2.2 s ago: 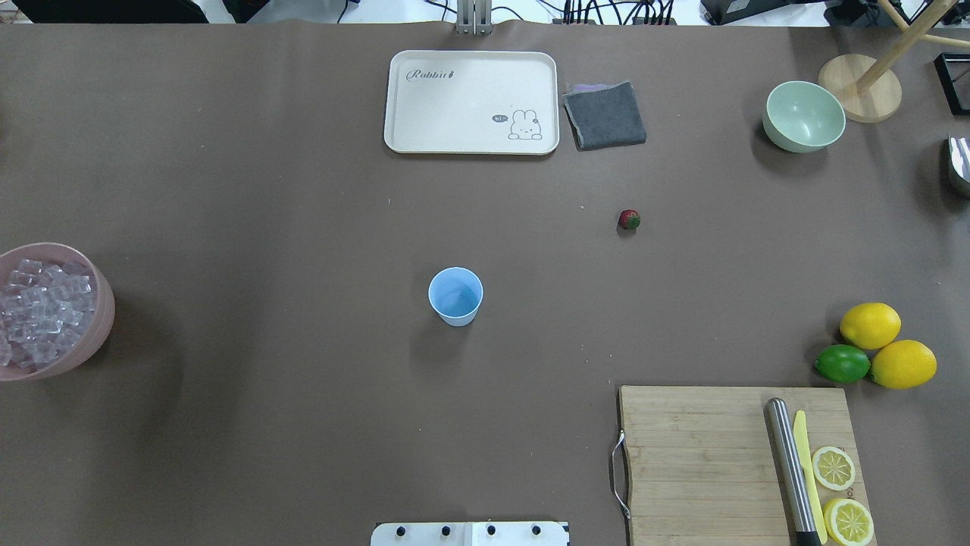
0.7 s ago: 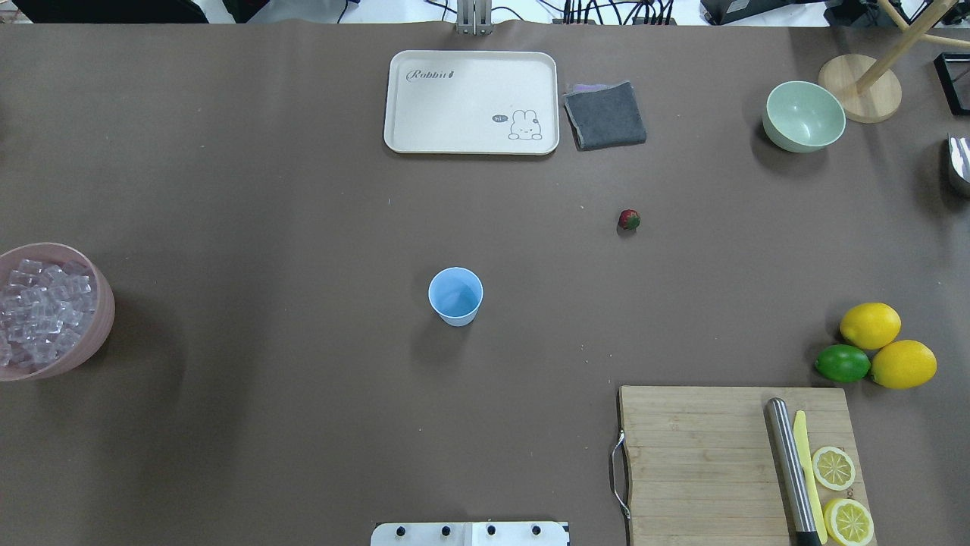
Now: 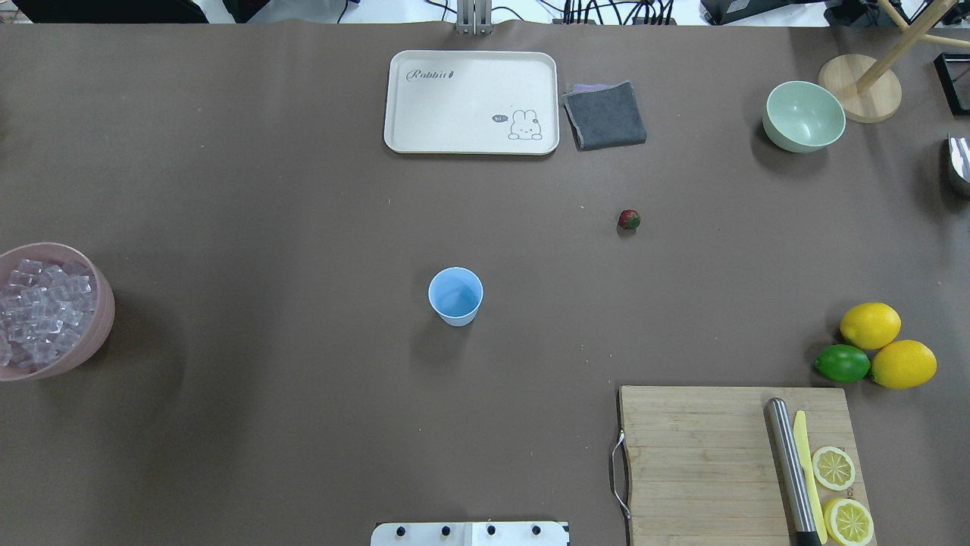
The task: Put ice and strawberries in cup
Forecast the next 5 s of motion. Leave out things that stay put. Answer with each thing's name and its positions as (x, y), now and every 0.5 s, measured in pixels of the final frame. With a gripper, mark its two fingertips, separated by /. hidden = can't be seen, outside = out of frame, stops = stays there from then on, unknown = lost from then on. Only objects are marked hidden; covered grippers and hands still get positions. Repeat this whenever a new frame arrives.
clear ice cube: (71, 318) (71, 318) (71, 318) (71, 318) (73, 320) (74, 322) (72, 324) (68, 312) (63, 296) (179, 242) (318, 265)
robot's left gripper: outside outside outside/(45, 278) (37, 288)/(77, 303) (51, 299)/(85, 311) (55, 305)/(87, 317) (60, 310)/(80, 317) (53, 307)/(69, 312) (54, 278)/(70, 283) (176, 237)/(193, 238) (341, 264)/(360, 264)

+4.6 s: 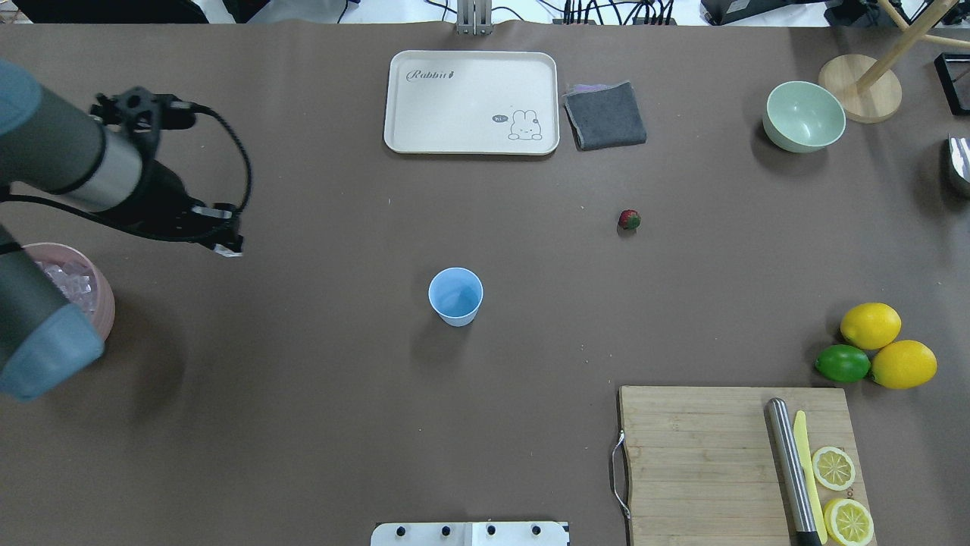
clear ice cube: (227, 249) (350, 271) (460, 292) (456, 301) (453, 308) stops
robot's left gripper: (216, 242)/(234, 243) (375, 276)/(394, 275) (435, 286)/(453, 286) (433, 285)/(467, 284) (339, 247)/(394, 252) (160, 196)/(215, 212) (14, 223)/(70, 231) outside/(42, 251) outside/(42, 253) (8, 271)/(60, 268) (12, 287)/(63, 285)

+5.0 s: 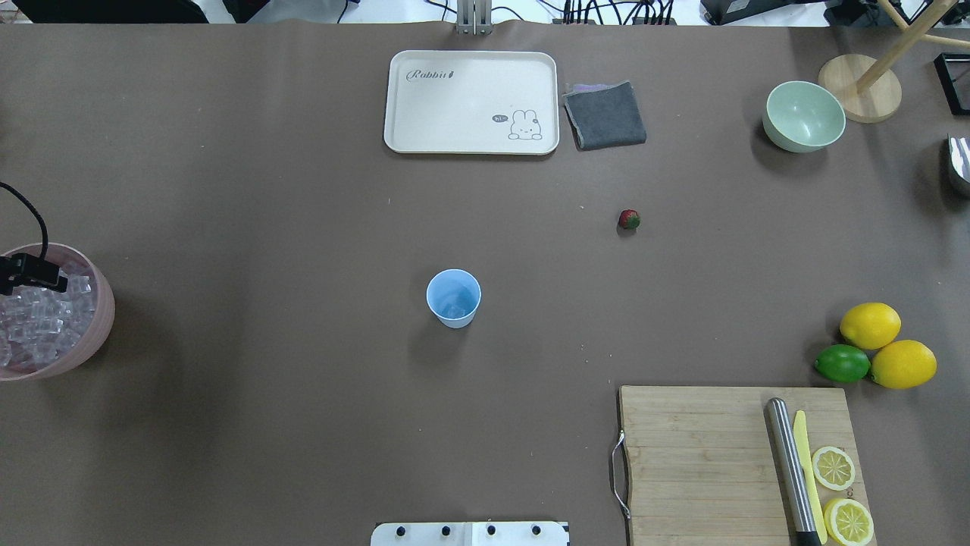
clear ice cube: (39, 296) (39, 296) (40, 294) (46, 280) (66, 251) (201, 203) (344, 237) (426, 271) (453, 299) stops
robot's left gripper: (13, 288)/(63, 286) (22, 290)/(62, 288) (28, 290)/(58, 289) (30, 284)/(60, 283) (53, 246)/(84, 244) (179, 191)/(212, 187) (350, 242)/(384, 236) (430, 272)/(463, 266) (432, 292)/(466, 287) (409, 270)/(472, 261) (292, 206)/(358, 205)
robot's right gripper: outside outside outside outside outside outside outside outside outside outside (908, 193)/(964, 190)

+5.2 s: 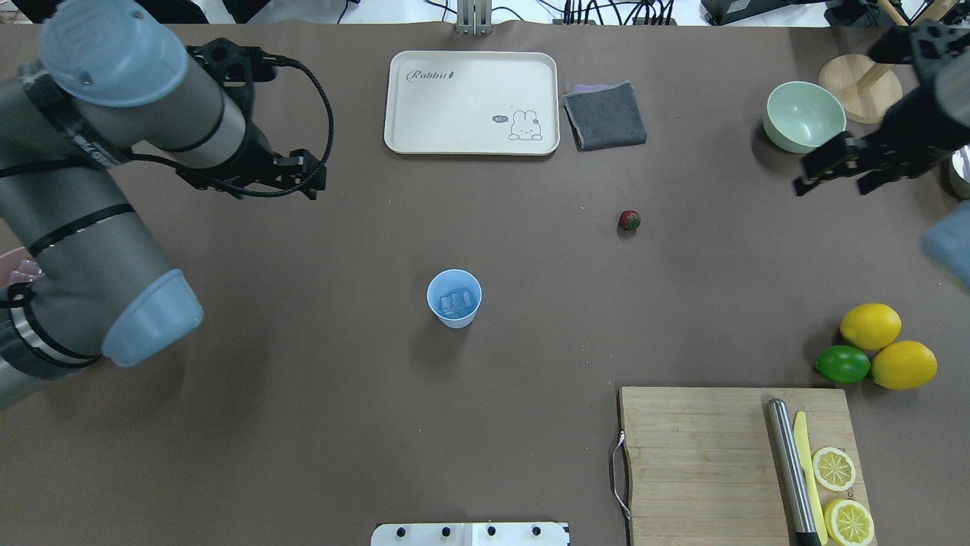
red strawberry: (629, 220) (629, 220) (629, 220) (629, 220) (629, 220) (625, 217) (571, 205) (496, 236) (481, 264) (466, 293) (458, 308)
robot's left gripper: (249, 191)/(315, 193) (160, 171)/(228, 176) (153, 165)/(221, 170) (154, 163)/(223, 169) (154, 163)/(222, 169) (153, 164)/(221, 169) (121, 147)/(191, 153) (58, 127)/(128, 139) (50, 128)/(120, 140) (42, 130)/(113, 141) (24, 123)/(96, 135)
robot's right gripper: (806, 191)/(864, 189) (644, 203)/(701, 200) (614, 224)/(662, 218) (614, 224)/(657, 218) (616, 223)/(651, 218) (616, 215)/(633, 213) (564, 196)/(583, 196) (472, 247)/(494, 249) (448, 296)/(469, 297) (435, 304)/(482, 306) (486, 263)/(548, 267)

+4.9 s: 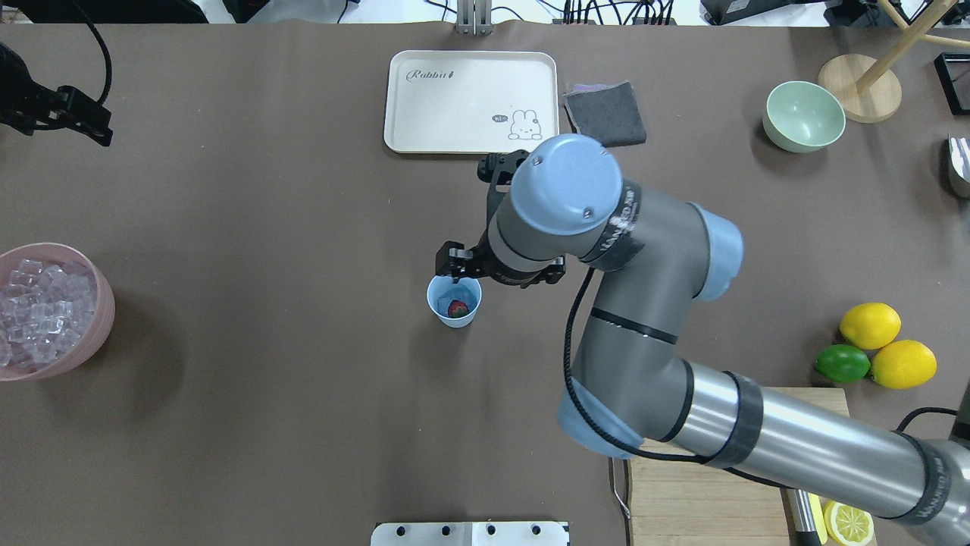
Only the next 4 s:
robot's left gripper: (31, 126)/(103, 137) outside/(2, 133) outside outside outside stops
robot's right gripper: (458, 278)/(521, 282) (669, 189)/(729, 188) (930, 196)/outside outside outside stops

